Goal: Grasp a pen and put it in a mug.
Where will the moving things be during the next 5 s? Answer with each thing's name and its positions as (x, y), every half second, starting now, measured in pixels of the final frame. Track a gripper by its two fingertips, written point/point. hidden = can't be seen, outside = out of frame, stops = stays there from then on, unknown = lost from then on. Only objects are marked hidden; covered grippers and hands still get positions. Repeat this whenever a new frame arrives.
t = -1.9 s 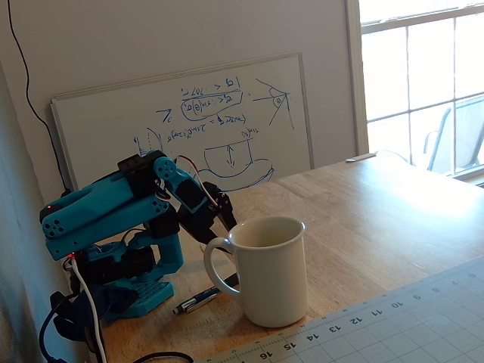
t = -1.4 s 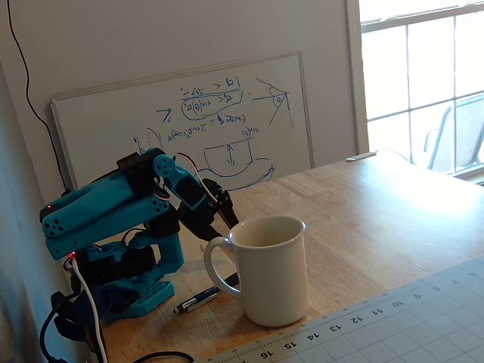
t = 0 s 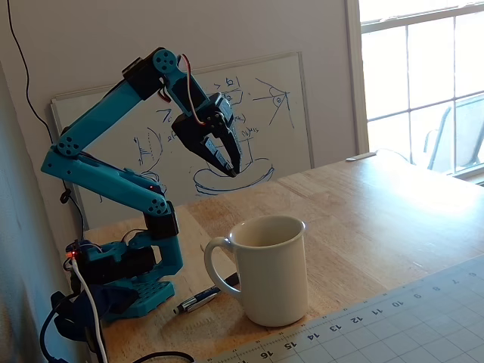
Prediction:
blue and silver pen: (218, 289) (218, 289) (218, 289) (218, 289) (217, 288) (215, 287) (213, 285) (215, 281) (241, 240) (271, 131) (288, 70)
gripper: (238, 176)/(239, 175) (260, 217)/(268, 216) (256, 244)/(268, 245) (236, 269)/(248, 273) (231, 273)/(249, 281) (221, 280)/(239, 290) (219, 281)/(225, 285) (220, 278)/(224, 280) (242, 241)/(247, 240) (270, 127)/(274, 125) (290, 68)/(292, 68)

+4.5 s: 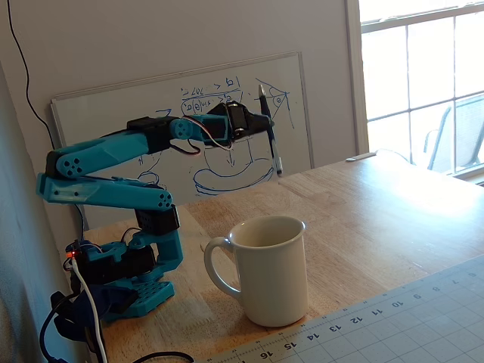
blue and silver pen: (271, 131) (288, 70) (297, 87) (282, 115) (276, 146) (273, 163) (281, 210) (282, 238) (274, 239) (269, 239) (277, 240)
gripper: (270, 127)/(274, 125) (290, 68)/(292, 68) (300, 81)/(297, 82) (286, 110)/(283, 112) (279, 155)/(276, 157) (278, 157)/(276, 159) (277, 166)/(271, 171) (275, 128)/(271, 127) (275, 125)/(275, 124) (271, 195)/(271, 195) (239, 240)/(239, 240)

